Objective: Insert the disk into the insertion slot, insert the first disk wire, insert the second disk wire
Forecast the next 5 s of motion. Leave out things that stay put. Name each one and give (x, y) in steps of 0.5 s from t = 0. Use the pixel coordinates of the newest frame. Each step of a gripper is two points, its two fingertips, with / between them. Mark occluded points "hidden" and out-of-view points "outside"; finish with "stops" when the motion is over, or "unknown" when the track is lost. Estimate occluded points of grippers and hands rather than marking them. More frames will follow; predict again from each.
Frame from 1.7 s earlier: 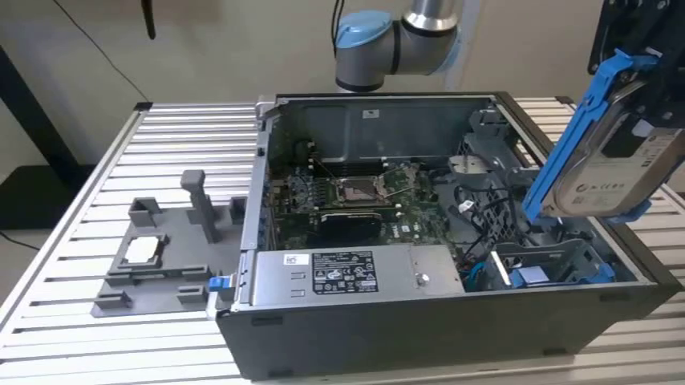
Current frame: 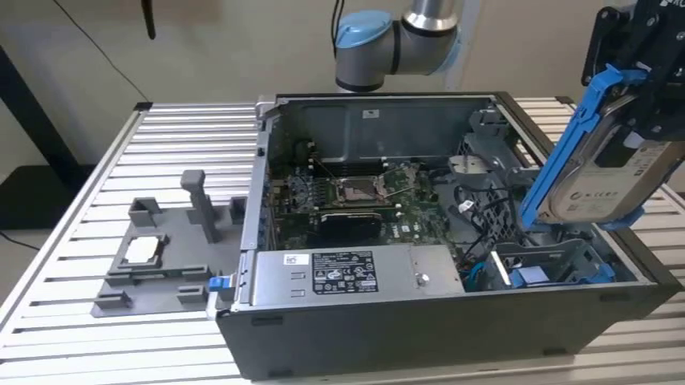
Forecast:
hard disk in blue caddy: (613, 157) (610, 161) (607, 166) (604, 170) (601, 174) (597, 179) (595, 182) (593, 185) (591, 188) (589, 190) (587, 193)
gripper: (589, 148)/(605, 164) (587, 151)/(603, 168) (584, 155)/(600, 172) (581, 159)/(597, 176) (578, 164)/(593, 181) (576, 168)/(590, 185) (574, 171)/(588, 188) (572, 173)/(587, 190) (570, 176)/(585, 193) stops

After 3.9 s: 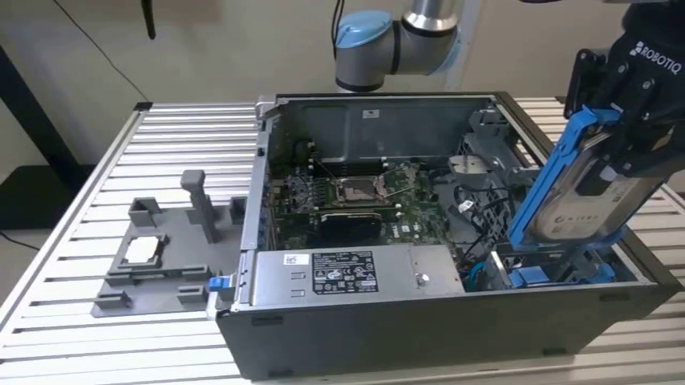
hard disk in blue caddy: (591, 187) (589, 189) (588, 192) (585, 196) (582, 200) (579, 204) (577, 207) (576, 210) (574, 212) (572, 215) (569, 220)
gripper: (571, 175)/(585, 192) (569, 177)/(584, 194) (568, 179)/(582, 196) (565, 184)/(579, 201) (563, 187)/(576, 204) (559, 191)/(573, 208) (559, 194)/(572, 211) (557, 196)/(570, 213) (555, 198)/(568, 215) (555, 200)/(568, 217) (553, 205)/(565, 222)

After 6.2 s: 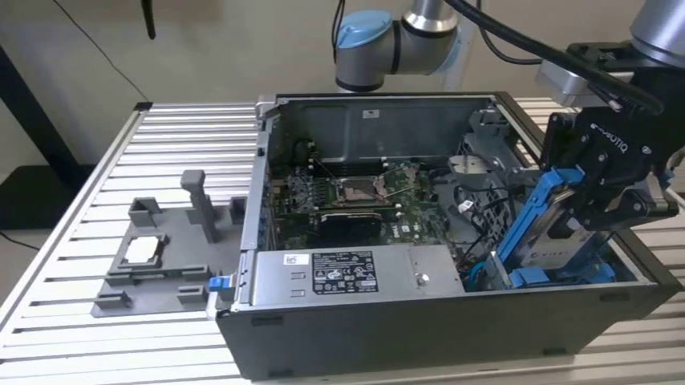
hard disk in blue caddy: (561, 231) (549, 250) (526, 288) stops
gripper: (545, 218)/(556, 235) (544, 218)/(556, 235) (543, 215)/(558, 238) (545, 212)/(560, 235) (548, 205)/(565, 228) (552, 201)/(568, 224) (559, 194)/(575, 217) (569, 191)/(585, 214) (567, 189)/(584, 211) stops

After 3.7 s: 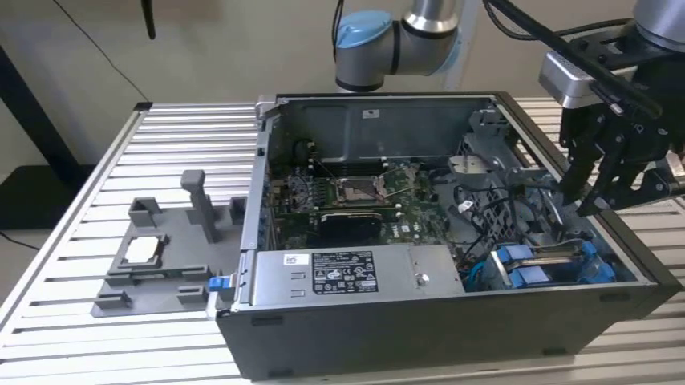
gripper: (569, 190)/(586, 213) (566, 188)/(584, 210) (564, 188)/(583, 209) (564, 188)/(582, 209) (570, 195)/(576, 202) (571, 197)/(576, 204) (573, 203)/(579, 210) (575, 206)/(581, 213) (572, 211)/(578, 217) (569, 215)/(574, 221) (568, 217)/(573, 224)

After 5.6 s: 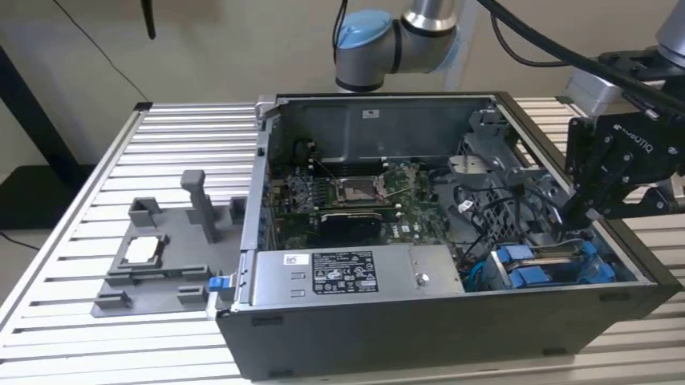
gripper: (569, 219)/(574, 225) (571, 219)/(576, 226) (569, 221)/(575, 228) (567, 223)/(572, 230) (567, 228)/(572, 234) (567, 231)/(572, 237) (566, 233)/(571, 240) (565, 236)/(570, 242) (564, 237)/(569, 244) stops

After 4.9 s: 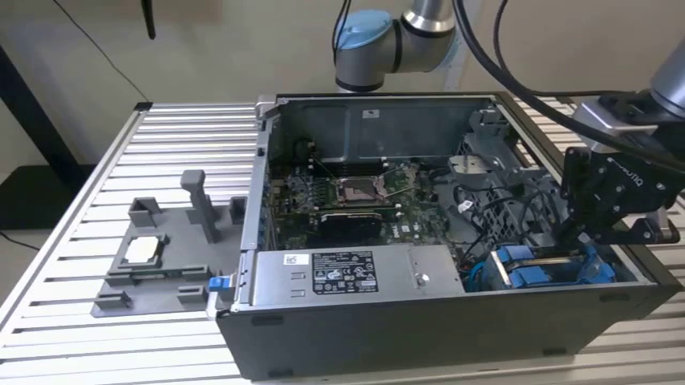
gripper: (562, 241)/(566, 247) (561, 241)/(566, 248) (560, 240)/(566, 249) (562, 234)/(571, 246) (569, 225)/(578, 237) (576, 216)/(585, 228) (583, 205)/(593, 217) (585, 202)/(596, 214) (581, 197)/(591, 209) (572, 186)/(581, 197) (565, 180)/(574, 190)

